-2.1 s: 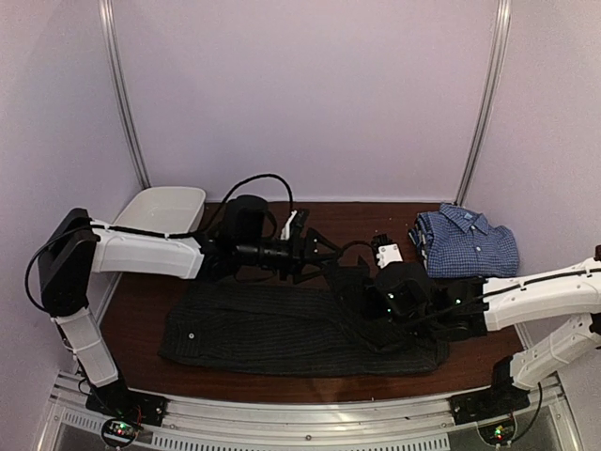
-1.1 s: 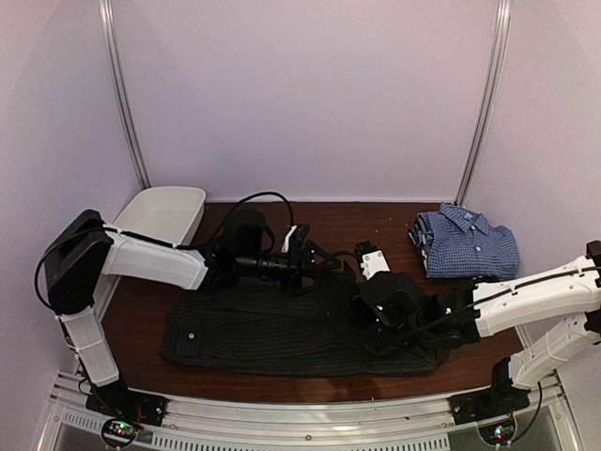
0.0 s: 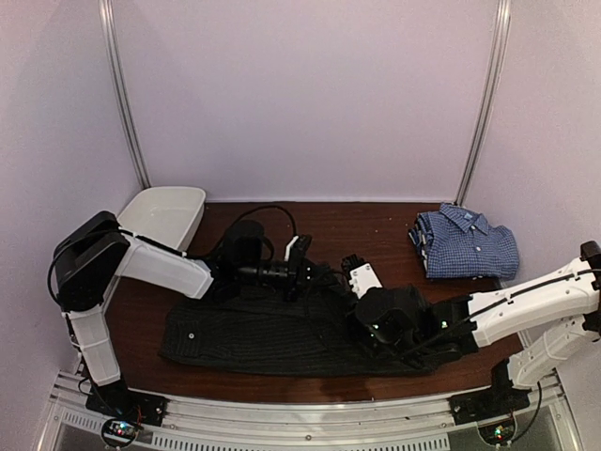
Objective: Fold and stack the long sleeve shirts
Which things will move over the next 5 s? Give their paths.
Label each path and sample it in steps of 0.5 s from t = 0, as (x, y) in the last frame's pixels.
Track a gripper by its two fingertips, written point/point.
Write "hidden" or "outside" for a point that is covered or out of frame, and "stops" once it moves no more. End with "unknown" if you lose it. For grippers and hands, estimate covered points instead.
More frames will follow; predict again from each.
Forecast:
dark pinstriped long sleeve shirt: (308, 331) (309, 328) (311, 324) (314, 320) (314, 317) (315, 317) (310, 327) (308, 330) stops
robot's left gripper: (335, 282)/(336, 281) (346, 258)/(346, 258) (355, 215)/(355, 215) (339, 220)/(339, 220) (341, 199)/(341, 199) (358, 206)/(358, 206) (345, 264)/(345, 264) (311, 298)/(311, 298) (287, 334)/(287, 334) (302, 373)/(302, 373) (303, 379)/(303, 379)
robot's right gripper: (341, 300)/(346, 298) (356, 292)/(383, 280) (409, 256)/(435, 256) (406, 262)/(432, 264) (398, 268)/(424, 270) (402, 271)/(426, 274) (380, 264)/(404, 253) (355, 276)/(364, 255) (338, 286)/(348, 266) (344, 282)/(361, 272) (336, 294)/(351, 285)

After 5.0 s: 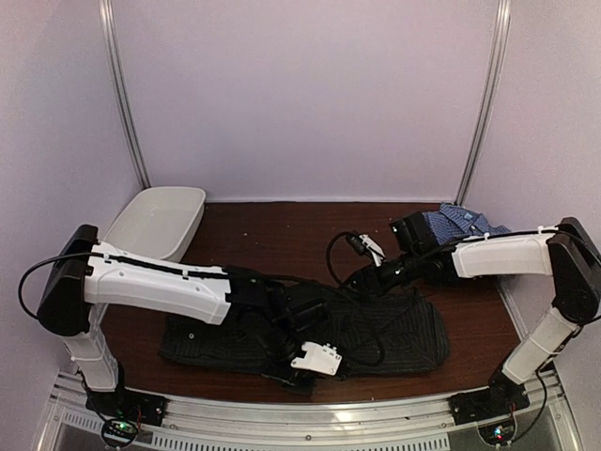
robot's left gripper: (305, 378)/(305, 378) (345, 349)/(339, 370) (320, 308)/(318, 355) (289, 320)/(309, 341) (287, 331)/(300, 341) (313, 334)/(314, 335) (349, 350)/(349, 350) (373, 375)/(373, 377) (385, 369)/(384, 374) (366, 315)/(367, 325) (351, 297)/(367, 331)
robot's right gripper: (336, 294)/(351, 286) (341, 291)/(360, 284) (337, 298)/(358, 288) (338, 295)/(360, 286) (340, 299)/(363, 290) (357, 286)/(382, 280) (377, 276)/(403, 272) (381, 283)/(407, 280) (380, 289)/(406, 286) stops

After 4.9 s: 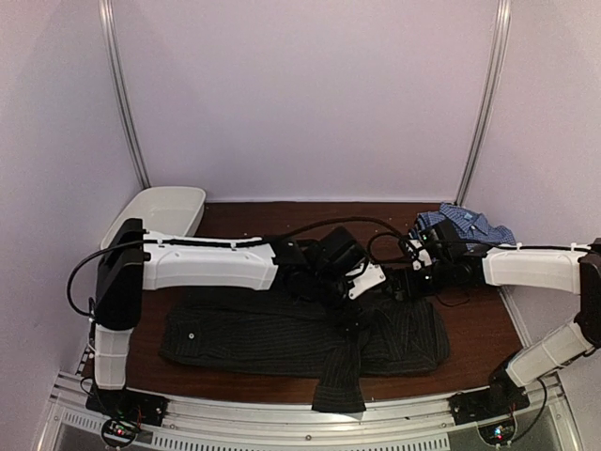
robot's left gripper: (353, 295)/(367, 329) (344, 348)/(363, 381) (348, 360)/(362, 378) (359, 354)/(359, 355) (347, 296)/(347, 296) (353, 286)/(353, 286) (346, 277)/(346, 278) (345, 271)/(345, 271) (339, 274)/(339, 274) (344, 275)/(344, 275) (345, 269)/(343, 280)
robot's right gripper: (383, 290)/(410, 287) (383, 291)/(409, 288) (385, 296)/(411, 293) (386, 293)/(412, 290) (386, 285)/(412, 282) (382, 284)/(405, 281) (383, 280)/(400, 274) (369, 299)/(383, 288) (376, 282)/(392, 268) (359, 292)/(373, 276) (363, 279)/(363, 279)

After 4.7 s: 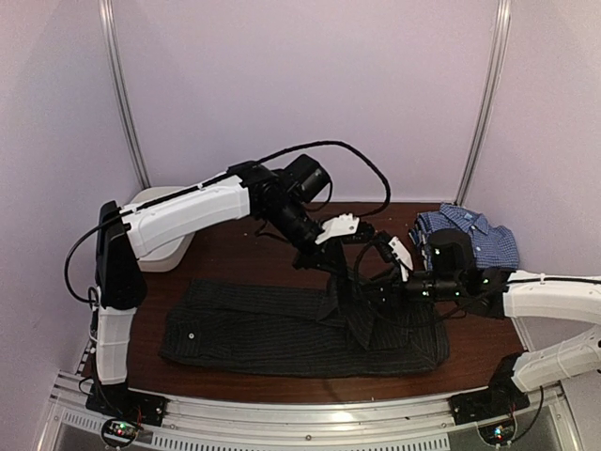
robot's left gripper: (346, 275)/(346, 276) (331, 254)/(335, 279) (329, 272)/(336, 301) (357, 282)/(360, 315) (364, 296)/(365, 329) (369, 295)/(373, 323) (368, 304)/(370, 313) (362, 306)/(362, 306) (357, 302)/(364, 316) (365, 288)/(379, 308) (365, 294)/(378, 309)
robot's right gripper: (358, 291)/(362, 286) (372, 263)/(372, 263) (386, 264)/(386, 264) (392, 271)/(392, 271) (394, 274)/(394, 274) (396, 275)/(396, 275) (399, 276)/(399, 276) stops

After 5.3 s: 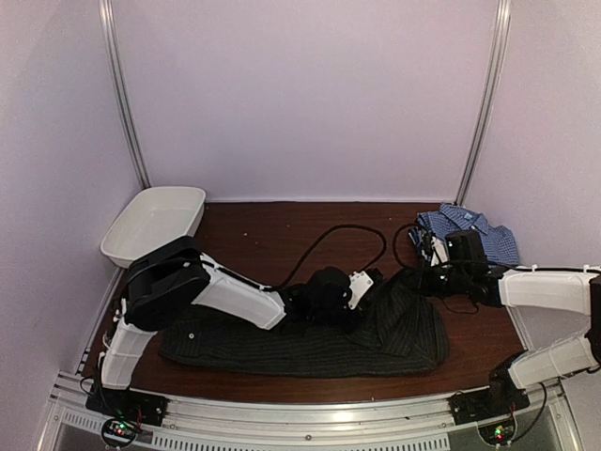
robot's left gripper: (368, 304)/(369, 304) (363, 255)/(363, 255) (357, 268)/(357, 268) (355, 311)/(355, 311) (354, 326)/(354, 327) (358, 324)/(358, 324) (304, 275)/(304, 275) (272, 262)/(272, 262) (265, 258)/(266, 259) (257, 267)/(264, 269) (245, 269)/(256, 269)
robot's right gripper: (402, 279)/(402, 279) (395, 284)/(399, 285) (401, 280)/(411, 282) (407, 262)/(421, 264) (402, 276)/(418, 278) (400, 276)/(416, 278) (396, 281)/(413, 283) (388, 290)/(405, 289) (375, 310)/(392, 308) (370, 314)/(387, 313) (369, 313)/(387, 312)

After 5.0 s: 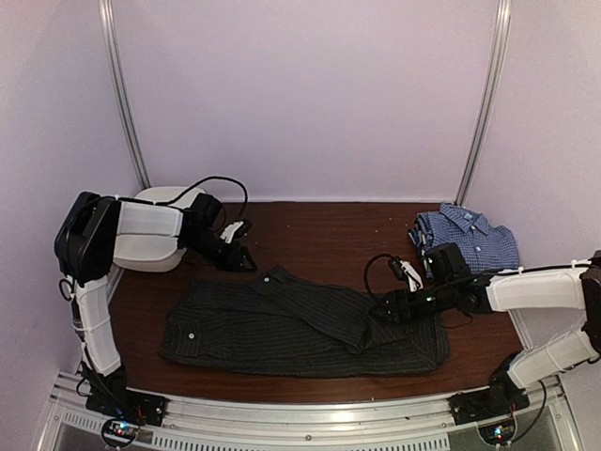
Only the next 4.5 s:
robot's left gripper: (245, 270)/(256, 270) (249, 279)/(258, 279) (262, 285)/(263, 285) (262, 275)/(262, 275) (245, 265)/(245, 265) (216, 273)/(216, 273) (206, 276)/(206, 276) (200, 271)/(201, 271) (193, 287)/(198, 288) (206, 269)/(221, 271)
robot's right gripper: (369, 313)/(387, 312) (370, 313)/(387, 312) (368, 311)/(386, 310) (369, 313)/(386, 311) (369, 313)/(387, 312) (368, 311)/(387, 309) (370, 307)/(390, 304) (371, 295)/(393, 292) (351, 320)/(371, 313) (359, 320)/(383, 313)

